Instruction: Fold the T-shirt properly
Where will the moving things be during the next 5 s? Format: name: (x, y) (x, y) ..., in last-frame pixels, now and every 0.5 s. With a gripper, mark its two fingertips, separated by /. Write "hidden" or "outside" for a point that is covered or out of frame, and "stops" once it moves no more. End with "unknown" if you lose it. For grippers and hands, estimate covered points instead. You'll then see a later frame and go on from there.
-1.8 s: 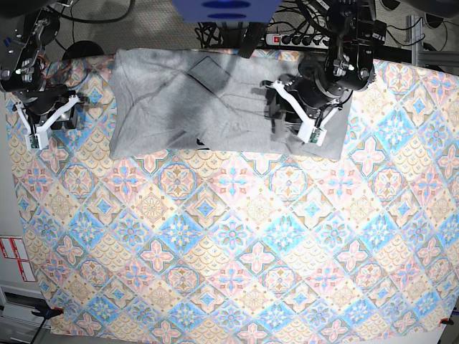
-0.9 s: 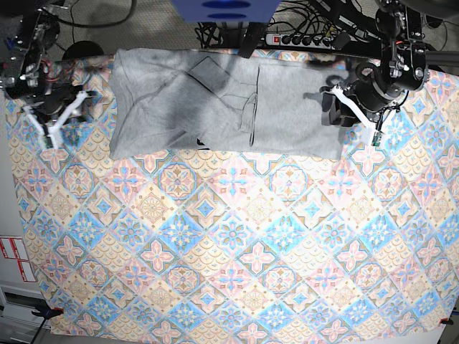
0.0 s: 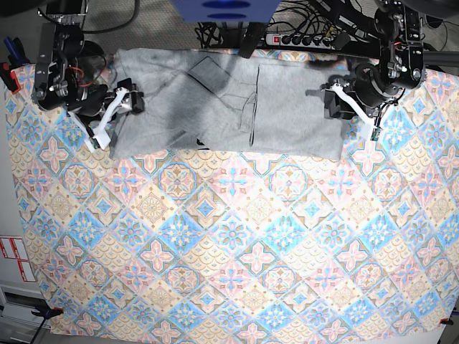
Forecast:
grey T-shirt with black lettering: (224, 102) (224, 102) (224, 102) (224, 102) (224, 102) (226, 102) (228, 102) (228, 107) (222, 123) (233, 126) (252, 121)
robot's left gripper: (337, 112)/(329, 111) (337, 112)/(329, 111) (337, 112)/(329, 111) (337, 117)/(329, 115) (337, 118)/(329, 116) (337, 118)/(329, 116) (337, 118)/(329, 116) (337, 118)/(329, 116) (346, 122)/(338, 121) (352, 123)/(344, 123) (353, 123)/(345, 122)
robot's right gripper: (138, 101)/(114, 107) (148, 103)/(126, 106) (148, 104)/(127, 105) (146, 105)/(124, 108) (140, 106)/(118, 108) (145, 102)/(124, 104) (166, 99)/(149, 101) (158, 95)/(156, 95) (137, 135)/(135, 136) (159, 147)/(156, 148) (224, 140)/(221, 142)

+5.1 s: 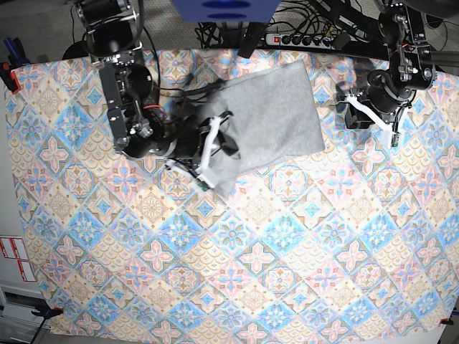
grey T-shirt with black lettering: (255, 120) (259, 119) (263, 118) (263, 118) (263, 118) (264, 118) (270, 117) (273, 117) (273, 117) (273, 117) (270, 121)
robot's left gripper: (353, 123)/(345, 122) (352, 122)/(344, 122) (351, 122)/(343, 122) (350, 122)/(342, 122) (350, 122)/(342, 122) (351, 127)/(342, 127) (349, 126)/(341, 125) (348, 121)/(339, 120) (290, 104)/(287, 102) (282, 97)/(282, 96) (291, 91)/(290, 91)
robot's right gripper: (230, 139)/(227, 141) (267, 132)/(265, 135) (275, 115)/(272, 122) (244, 156)/(238, 164) (243, 104)/(240, 109) (272, 97)/(270, 103) (266, 135)/(263, 140) (290, 145)/(287, 151) (250, 180)/(246, 184) (245, 170)/(244, 172) (232, 162)/(231, 163)

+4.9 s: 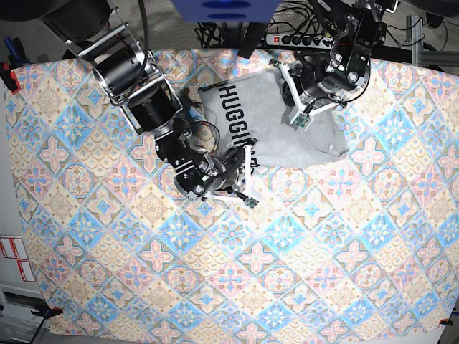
grey T-shirt with black lettering: (273, 118) (253, 135) (237, 133) (237, 133) (237, 133) (237, 133) (195, 150) (153, 167) (125, 175) (117, 174) (117, 173)
robot's left gripper: (288, 93)/(287, 92) (305, 128)/(304, 128) (301, 174)/(300, 173) (336, 165)/(335, 165) (375, 126)/(374, 126) (366, 128)/(365, 128) stops
robot's right gripper: (239, 162)/(238, 164) (188, 150)/(187, 151) (160, 125)/(159, 126) (197, 118)/(196, 120) (263, 115)/(262, 117) (266, 113)/(265, 115) (225, 145)/(224, 146) (166, 177)/(164, 178) (152, 189)/(151, 190) (142, 174)/(141, 175) (125, 140)/(123, 140)

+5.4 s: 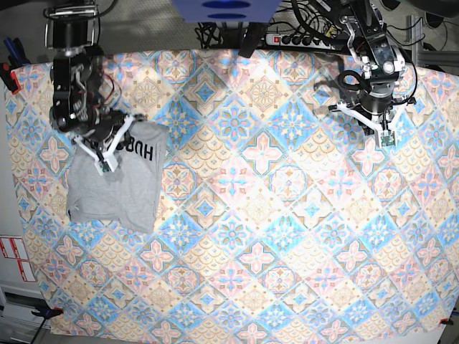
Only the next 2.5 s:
robot's left gripper: (365, 130)/(364, 130) (365, 130)/(364, 130) (365, 129)/(364, 129) (369, 84)/(368, 84) (356, 21)/(355, 21) outside
robot's right gripper: (127, 134)/(125, 135) (154, 116)/(152, 117) (144, 109)/(142, 110) (102, 68)/(102, 68) (105, 10)/(105, 10) outside

